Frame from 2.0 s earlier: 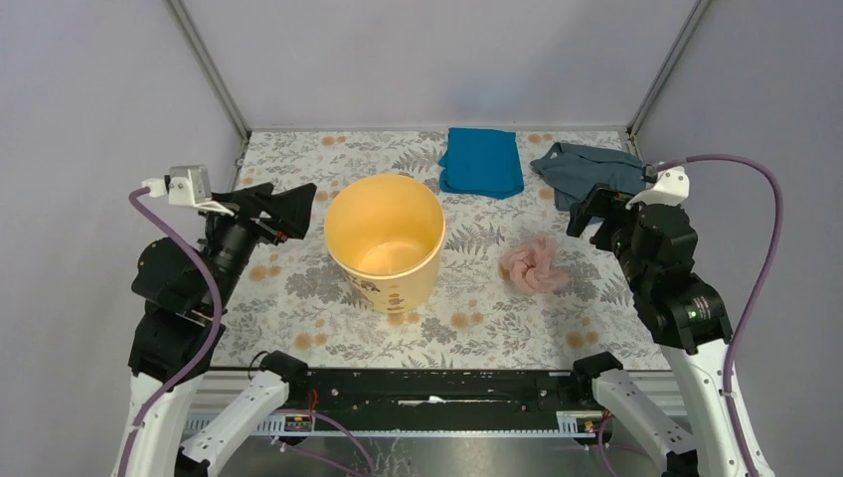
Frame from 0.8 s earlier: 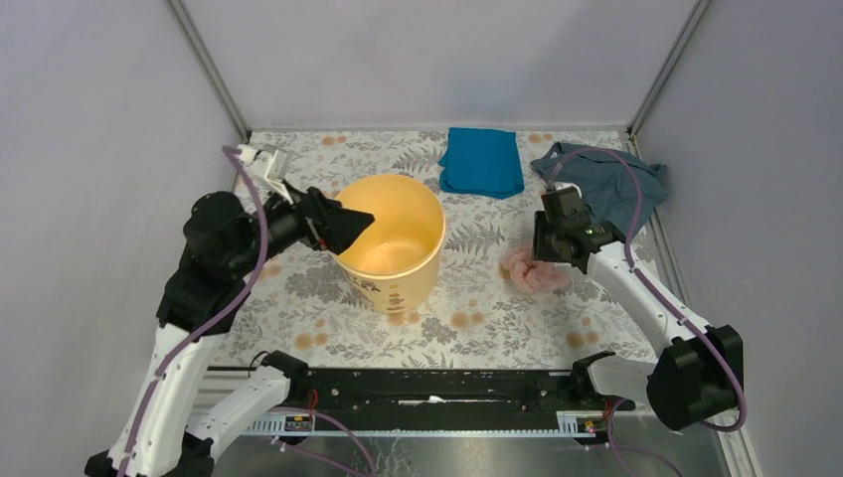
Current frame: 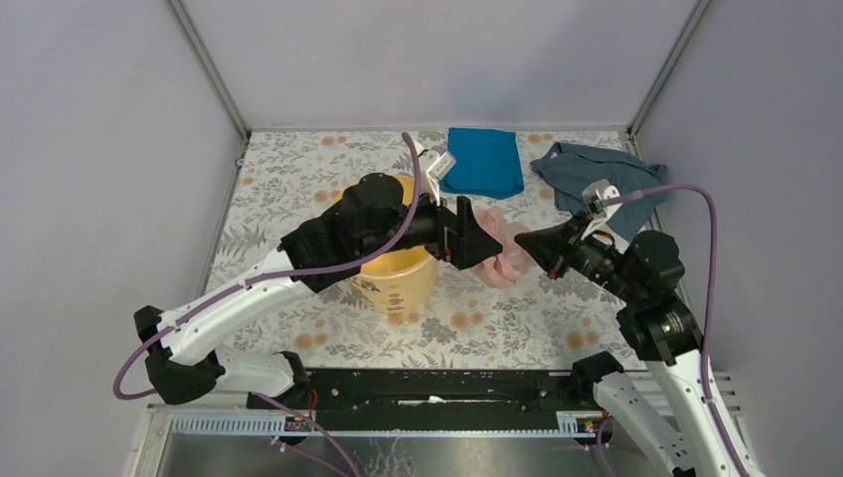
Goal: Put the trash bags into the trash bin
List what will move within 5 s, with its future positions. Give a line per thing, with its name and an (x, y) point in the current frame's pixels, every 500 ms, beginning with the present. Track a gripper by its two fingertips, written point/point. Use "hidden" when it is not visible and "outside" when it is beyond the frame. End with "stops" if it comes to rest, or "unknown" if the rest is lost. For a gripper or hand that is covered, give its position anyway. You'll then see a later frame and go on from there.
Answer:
pink plastic trash bag: (502, 249) (510, 269) (524, 286) (523, 276) (506, 252) (507, 250) (508, 248) (505, 191) (498, 187) (493, 181) (512, 168)
robot's left gripper: (473, 230)/(502, 246) (475, 244)/(504, 255) (454, 250)/(455, 250) (447, 265)/(463, 289) (449, 243)/(446, 256) (459, 249)/(456, 257) (467, 232)/(467, 232) (451, 151)/(451, 151) (478, 121)/(478, 121) (446, 147)/(446, 147) (435, 126)/(446, 127)
robot's right gripper: (515, 236)/(515, 236) (518, 244)/(518, 244) (539, 253)/(539, 253) (537, 244)/(537, 244) (524, 221)/(524, 221) (524, 210)/(524, 210) (521, 205)/(521, 205) (583, 194)/(583, 194) (606, 138)/(606, 138) (564, 181)/(564, 181) (574, 135)/(574, 135)

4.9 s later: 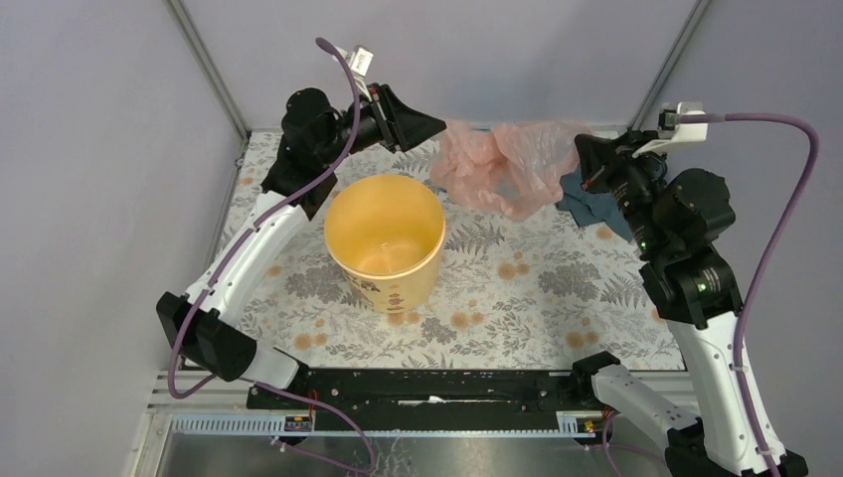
pink plastic trash bag: (506, 165) (559, 195) (576, 190) (554, 180) (523, 138) (532, 142) (545, 150) (540, 144) (516, 142) (519, 202) (495, 108)
robot's left gripper: (436, 119)/(444, 121) (434, 168)/(453, 168) (453, 178)/(462, 177) (450, 170)/(441, 166) (448, 189)/(439, 186) (463, 179)/(455, 175) (489, 193)/(481, 190) (501, 187)/(496, 184) (465, 156)/(465, 156) (477, 163)/(477, 163) (459, 94)/(459, 94)
robot's right gripper: (577, 135)/(577, 135) (581, 130)/(581, 130) (620, 111)/(620, 111) (598, 58)/(598, 58) (580, 22)/(580, 22) (593, 7)/(593, 7) (595, 6)/(595, 6) (598, 5)/(598, 5) (602, 74)/(602, 74) (594, 210)/(594, 210) (565, 113)/(565, 113)

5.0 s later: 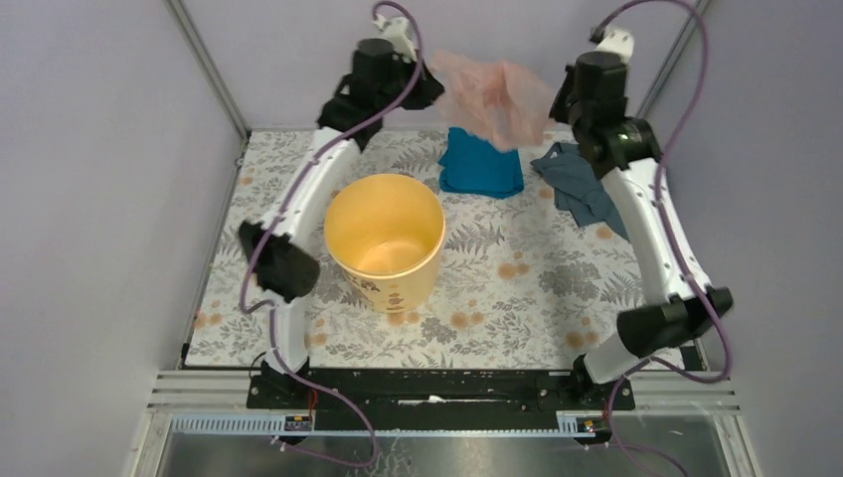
pink plastic trash bag: (493, 99) (448, 120) (441, 25) (422, 149) (427, 103) (417, 108) (434, 60) (462, 109) (500, 173) (518, 207) (497, 211)
robot's left gripper: (446, 88)/(446, 88) (391, 101)/(391, 101) (357, 28)/(357, 28) (359, 123)/(359, 123) (335, 46)/(335, 46) (351, 160)/(351, 160) (328, 48)/(328, 48) (384, 112)/(384, 112) (472, 115)/(472, 115) (505, 154)/(505, 154) (527, 184)/(527, 184)
robot's right gripper: (563, 98)/(563, 98) (501, 140)/(501, 140) (520, 28)/(520, 28) (495, 174)/(495, 174) (535, 45)/(535, 45) (490, 172)/(490, 172) (505, 64)/(505, 64) (508, 141)/(508, 141) (568, 175)/(569, 175) (577, 189)/(620, 192) (528, 226)/(548, 229)

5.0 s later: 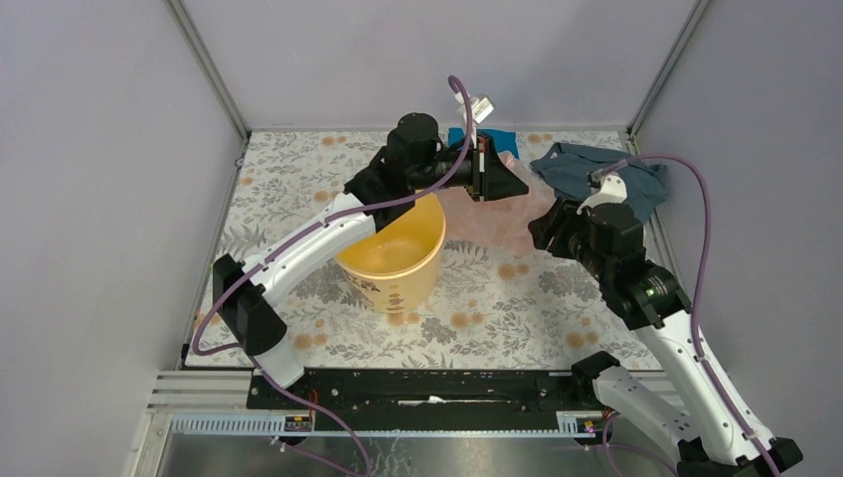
pink plastic trash bag: (495, 211) (497, 239) (486, 272) (481, 278) (480, 260) (481, 251) (471, 265) (466, 273) (461, 276) (467, 276) (532, 244)
robot's left gripper: (528, 186)/(528, 186) (526, 195)/(526, 195) (534, 214)/(534, 214) (509, 208)/(509, 208) (470, 193)/(470, 193) (472, 197)/(472, 197) (473, 198)/(473, 198) (474, 198)/(474, 198) (474, 198)/(474, 198) (475, 202)/(475, 202) (498, 237)/(498, 237)
robot's right gripper: (531, 223)/(551, 226) (555, 202)/(579, 207) (479, 245)/(490, 248) (553, 212)/(592, 222) (537, 224)/(566, 239) (538, 227)/(551, 252) (513, 243)/(520, 269) (498, 248)/(498, 279) (495, 254)/(490, 288) (497, 252)/(497, 253) (560, 237)/(560, 237)

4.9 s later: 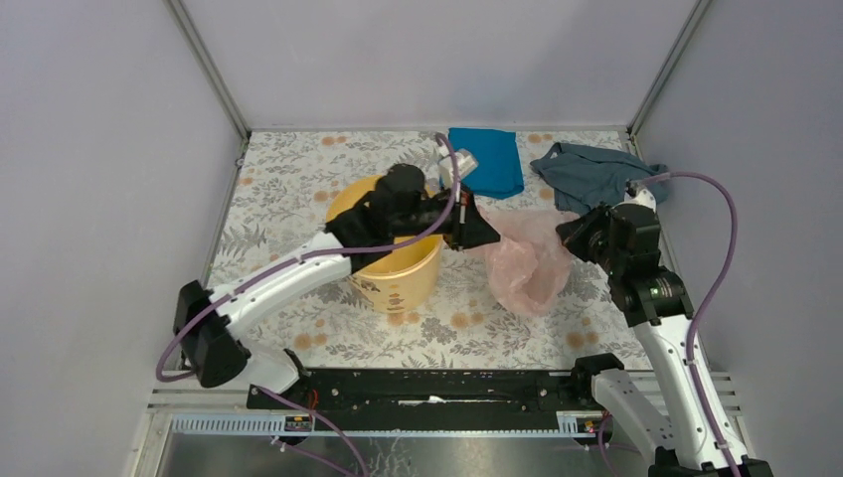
pink plastic trash bag: (527, 257) (571, 142) (516, 181) (560, 46) (510, 134) (528, 50) (453, 129) (406, 130) (369, 160) (394, 175) (407, 180)
robot's left gripper: (499, 234)/(499, 234) (520, 118)/(520, 118) (469, 150)/(469, 150) (472, 43)/(472, 43) (446, 128)/(446, 128) outside (394, 110)/(394, 110) (299, 66)/(299, 66) (290, 89)/(290, 89) (377, 130)/(377, 130) (375, 144)/(375, 144)
robot's right gripper: (558, 227)/(558, 227) (609, 79)/(609, 79) (557, 203)/(557, 203) (645, 33)/(645, 33) (558, 153)/(558, 153) (643, 34)/(643, 34) (528, 93)/(528, 93) (508, 55)/(508, 55) (446, 122)/(446, 122) (483, 137)/(483, 137) (471, 137)/(471, 137)

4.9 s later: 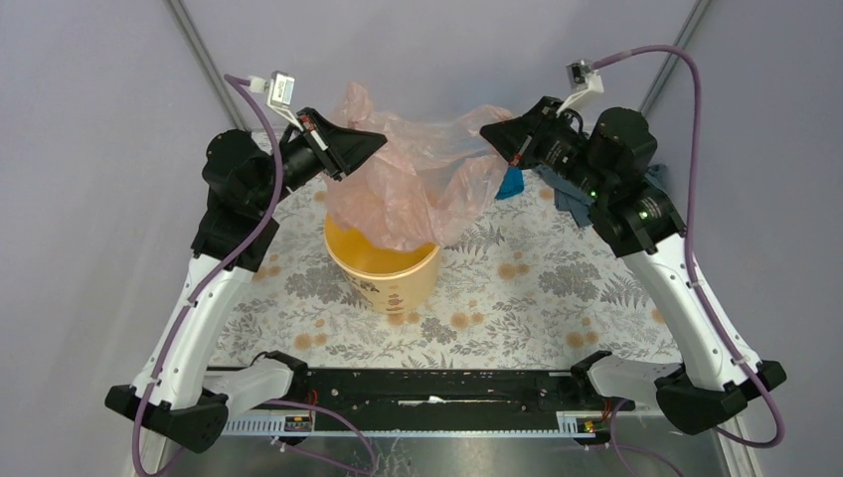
pink plastic trash bag: (412, 173) (390, 212) (398, 217) (392, 220) (407, 214) (421, 209) (405, 213) (406, 220) stops
yellow trash bin: (386, 241) (386, 241) (386, 241) (386, 241) (391, 238) (404, 232) stops
robot's left gripper: (384, 134)/(384, 134) (335, 190)/(335, 190) (380, 206)/(380, 206) (333, 233)/(333, 233) (366, 220)/(366, 220) (373, 212)/(373, 212) (339, 242)/(339, 242) (327, 258)/(327, 258) (323, 261)/(335, 256) (292, 235)/(329, 223) (317, 208)/(349, 203)
robot's right gripper: (482, 129)/(482, 129) (434, 174)/(434, 174) (451, 167)/(451, 167) (436, 177)/(436, 177) (461, 179)/(461, 179) (485, 175)/(488, 175) (466, 208)/(485, 207) (474, 220)/(475, 220) (472, 229)/(480, 228) (474, 198)/(505, 193) (474, 179)/(501, 179)

